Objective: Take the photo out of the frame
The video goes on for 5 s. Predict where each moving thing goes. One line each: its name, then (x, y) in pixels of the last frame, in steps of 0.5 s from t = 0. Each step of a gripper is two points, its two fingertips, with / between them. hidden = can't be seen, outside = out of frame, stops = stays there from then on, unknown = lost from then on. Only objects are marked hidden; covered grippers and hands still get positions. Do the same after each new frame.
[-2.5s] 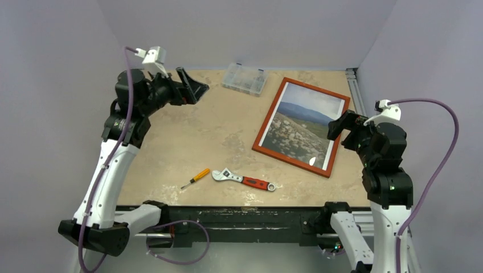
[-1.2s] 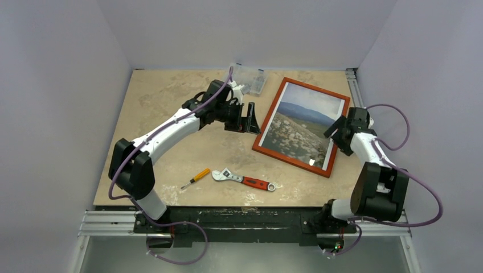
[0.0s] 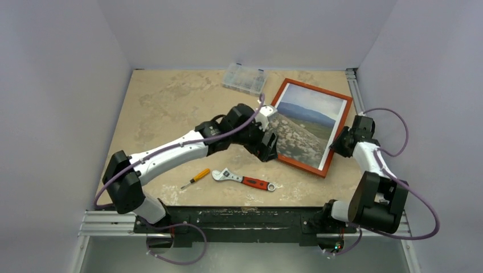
wooden picture frame with photo: (306, 125) (302, 126) (299, 127) (299, 127) (299, 128) (299, 128) (298, 126) (298, 123) (280, 113) (275, 112) (297, 127)
robot's left gripper: (263, 143)/(277, 156) (298, 156)/(302, 180) (294, 159)/(298, 182) (290, 153)/(298, 177) (294, 156)/(299, 179) (308, 165)/(304, 185) (311, 159)/(311, 164) (310, 151)/(310, 153) (277, 122)/(280, 124) (246, 109)/(249, 110) (262, 119)/(264, 118)
robot's right gripper: (331, 147)/(334, 149) (331, 145)/(332, 146) (326, 138)/(331, 143) (326, 150)/(326, 151) (326, 151)/(328, 152) (325, 151)/(327, 152) (326, 148)/(327, 150) (337, 111)/(350, 120) (341, 99)/(354, 107) (333, 110)/(344, 118) (326, 120)/(337, 128)

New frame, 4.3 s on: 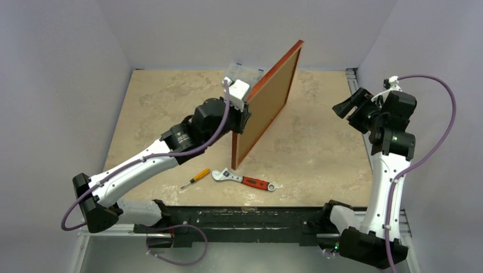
wooden picture frame with photo: (266, 106) (293, 123) (305, 134) (304, 131) (303, 134) stops
orange-handled screwdriver: (196, 178) (196, 178) (196, 178) (196, 178) (196, 178) (196, 178) (196, 178) (196, 178) (199, 172) (221, 167) (252, 170)
robot's left gripper: (248, 111)/(251, 113) (258, 114)/(260, 114) (266, 113)/(267, 112) (265, 110)/(267, 109) (230, 105)/(247, 99) (207, 123)/(226, 120) (195, 169)/(210, 171) (194, 172)/(208, 174) (199, 180)/(201, 180) (223, 152)/(225, 153) (257, 168)/(258, 169)
robot's right gripper: (335, 107)/(347, 116) (328, 116)/(339, 124) (321, 129)/(333, 136) (311, 137)/(323, 142) (303, 140)/(314, 145) (264, 161)/(275, 159) (254, 171)/(265, 167) (257, 168)/(268, 165) (259, 168)/(270, 166) (264, 168)/(275, 167) (263, 155)/(270, 157)

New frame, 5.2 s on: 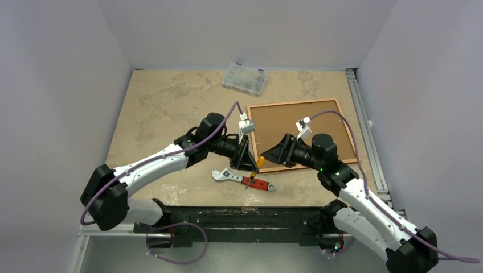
orange-handled screwdriver: (255, 171) (257, 172) (260, 175) (260, 170) (263, 160) (266, 152) (267, 150) (271, 132) hidden hidden hidden
robot's left gripper: (258, 169)/(259, 170) (262, 167)/(262, 168) (265, 169)/(265, 170) (258, 163)/(258, 167) (257, 172)/(257, 172) (260, 170)/(260, 170) (259, 171)/(259, 171) (232, 140)/(241, 143) (219, 143)/(230, 146) stops
robot's right gripper: (262, 156)/(267, 157) (261, 154)/(265, 154) (260, 158)/(262, 157) (264, 152)/(265, 152) (267, 143)/(267, 143) (258, 153)/(262, 152) (258, 156)/(258, 156) (268, 129)/(270, 129) (261, 125)/(263, 126) (257, 126)/(259, 126) (256, 129)/(258, 129)

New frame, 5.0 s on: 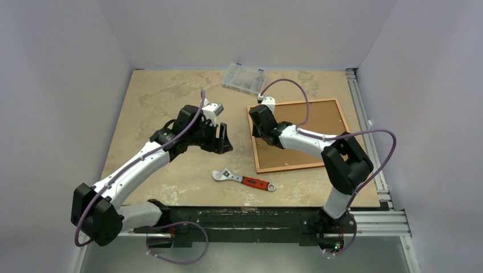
robot's left gripper: (220, 144)/(231, 148) (223, 146)/(234, 149) (224, 146)/(234, 148) (235, 146)/(243, 142) (245, 136)/(250, 132) (246, 138)/(252, 132) (248, 138)/(253, 134) stops
robot's right gripper: (256, 129)/(258, 129) (256, 130)/(257, 130) (256, 133)/(258, 133) (256, 134)/(258, 134) (256, 134)/(258, 134) (256, 134)/(258, 134) (257, 135)/(258, 135) (256, 136)/(258, 136) (256, 140)/(258, 140) (258, 144)/(259, 144) (262, 149)/(263, 149)

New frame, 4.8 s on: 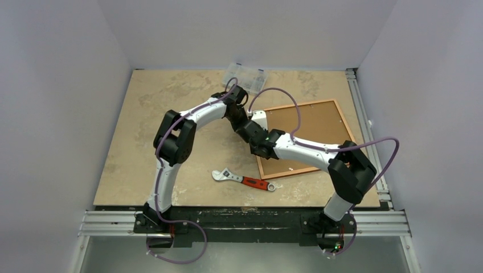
robot's left gripper: (252, 136)/(252, 136) (252, 136)/(252, 135) (250, 145)/(261, 143) (258, 161)/(266, 161) (257, 159)/(258, 159) (246, 147)/(247, 148) (250, 129)/(255, 131) (243, 143)/(255, 138) (251, 156)/(260, 146) (257, 155)/(261, 150) (256, 140)/(256, 140)
robot's right gripper: (258, 147)/(260, 147) (272, 154)/(274, 154) (282, 158)/(284, 158) (290, 159)/(292, 159) (292, 160)/(294, 161) (287, 163)/(289, 163) (287, 163)/(289, 163) (287, 161)/(289, 162) (288, 162)/(289, 162) (288, 163)/(290, 163) (283, 160)/(285, 160)

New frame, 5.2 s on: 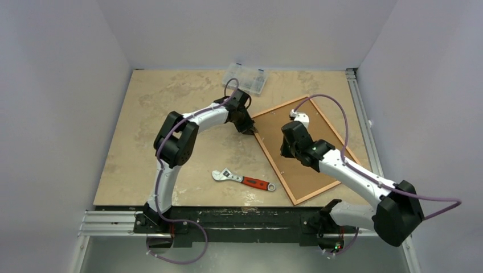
robot's right gripper: (283, 148)/(285, 149) (271, 131)/(273, 130) (268, 124)/(270, 124) (265, 125)/(267, 124) (266, 127)/(268, 127) (268, 128)/(270, 128) (273, 129)/(275, 128) (268, 128)/(269, 127) stops

